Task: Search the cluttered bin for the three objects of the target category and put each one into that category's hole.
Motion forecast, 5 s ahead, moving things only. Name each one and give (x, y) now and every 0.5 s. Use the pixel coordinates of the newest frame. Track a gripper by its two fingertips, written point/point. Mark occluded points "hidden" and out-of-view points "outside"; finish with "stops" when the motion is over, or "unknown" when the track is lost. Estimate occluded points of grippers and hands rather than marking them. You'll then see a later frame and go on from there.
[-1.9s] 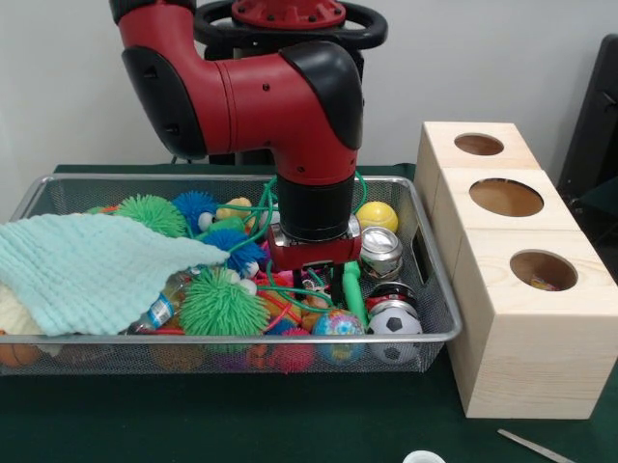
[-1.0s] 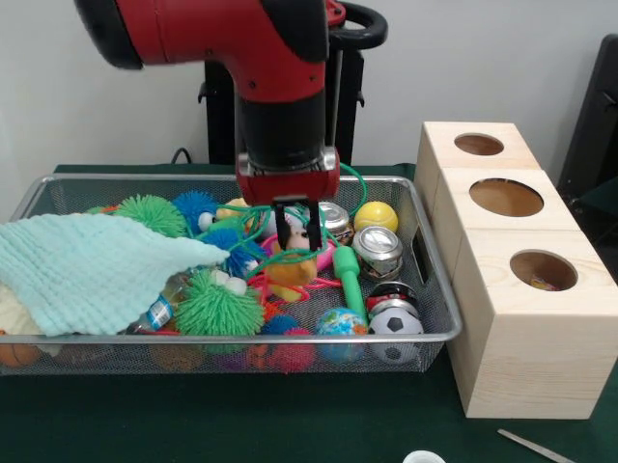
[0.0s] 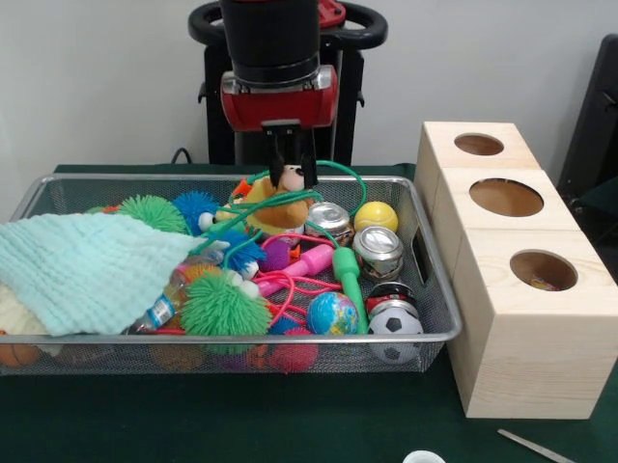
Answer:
brown plush monkey: (286, 198) (274, 190) (242, 230) (222, 229) (207, 226) (211, 264) (218, 277) (226, 278) (251, 280) (289, 262) (368, 238)
yellow plush duck: (258, 206) (245, 183) (216, 213) (196, 208) (184, 205) (188, 239) (257, 267) (277, 276) stops
gripper: (298, 186)/(284, 187) (286, 168)/(274, 167) (249, 222)/(238, 221) (231, 214)/(220, 212) (217, 202)/(206, 200) (214, 267)/(202, 265) (225, 287)/(211, 285) (236, 270)/(220, 267) (260, 266)/(243, 263) (293, 252)/(276, 249) (374, 225)/(357, 224)

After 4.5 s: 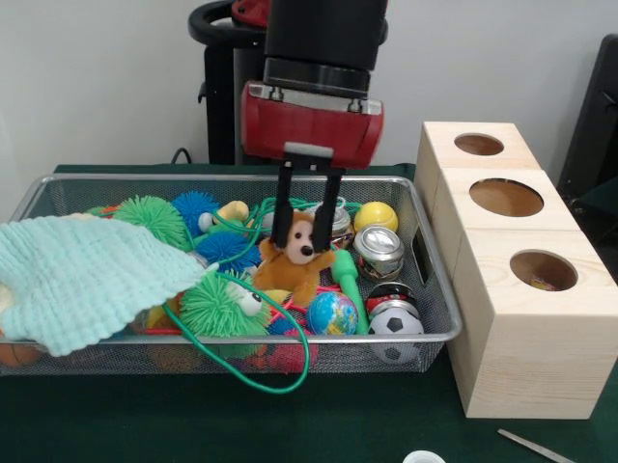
brown plush monkey: (293, 260) (377, 235) (481, 184) (494, 97) (457, 26) (398, 40) (385, 76) (416, 89) (461, 97) (469, 119) (465, 138)
gripper: (306, 246)/(288, 244) (389, 222)/(372, 220) (494, 171)/(479, 170) (520, 77)/(505, 76) outside (396, 5)/(381, 3) (393, 66)/(379, 64) (429, 80)/(417, 77) (477, 85)/(466, 83) (480, 109)/(469, 108) (474, 132)/(463, 130)

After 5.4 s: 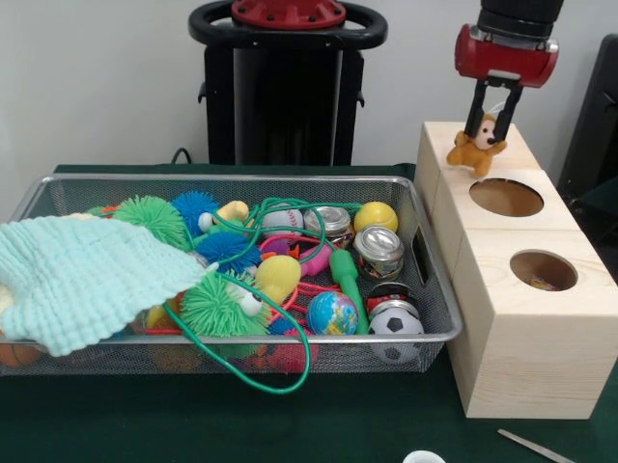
brown plush monkey: (477, 147) (519, 128) (519, 110) (482, 121) (456, 133) (466, 134) (475, 136) (474, 140) hidden hidden hidden
gripper: (489, 138)/(477, 136) (532, 116)/(520, 114) (527, 101)/(515, 100) (478, 109)/(467, 107) (462, 128)/(452, 126) (476, 132)/(466, 131) (487, 133)/(476, 132) (479, 144)/(469, 143) (463, 174)/(455, 172) (470, 183)/(447, 178) (470, 181)/(447, 177)

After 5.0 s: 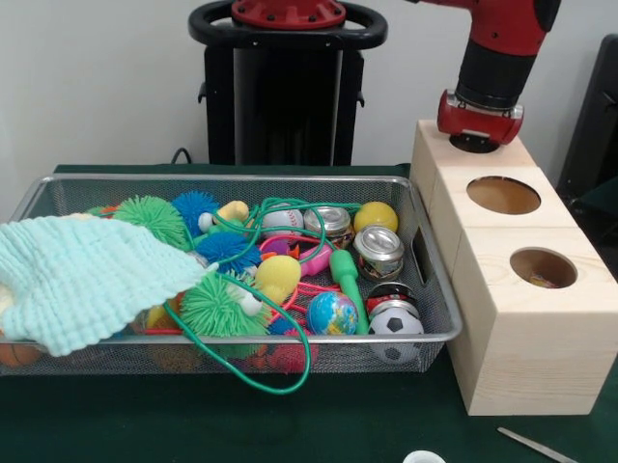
gripper: (470, 182)/(447, 177) (461, 171)/(461, 171) (473, 171)/(473, 171) (481, 144)/(481, 144) (491, 102)/(491, 102) (376, 164)/(376, 164) (278, 194)/(278, 194) (212, 156)/(212, 156) (206, 160)/(206, 160) (223, 180)/(223, 180) (247, 191)/(222, 189)

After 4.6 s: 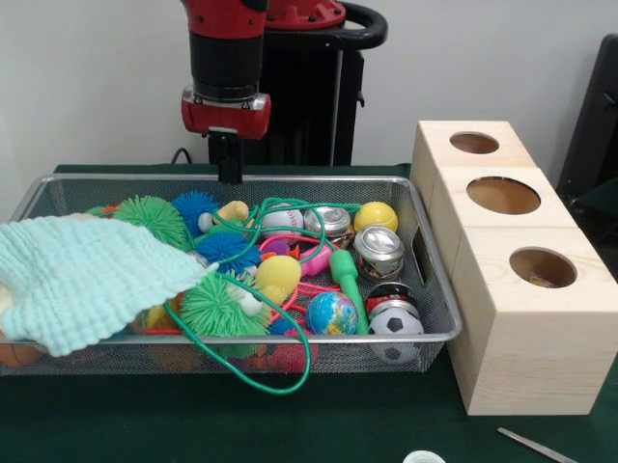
gripper: (229, 183)/(229, 183) (249, 192)/(219, 191) (249, 196)/(219, 195) (267, 198)/(237, 198) (273, 200)/(244, 201) (265, 201)/(236, 202) (247, 197)/(218, 197) (223, 197)/(193, 196) (222, 199)/(193, 198) (235, 201)/(206, 201) (259, 211)/(229, 213)

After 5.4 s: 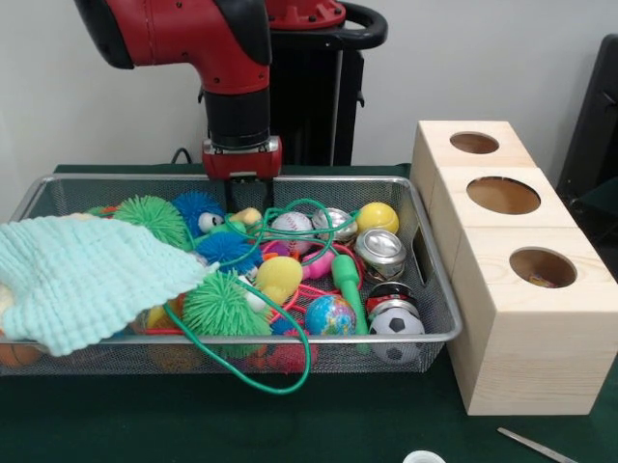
small tan plush animal: (246, 222) (249, 224) (238, 219) stops
gripper: (256, 223)/(243, 224) (247, 223)/(247, 223) (228, 196)/(228, 196) (230, 182)/(230, 182) (239, 178)/(239, 178) (243, 184)/(208, 181) (236, 197)/(203, 196) (265, 204)/(233, 204) (261, 203)/(230, 204) (224, 200)/(193, 199) (242, 204)/(211, 204)

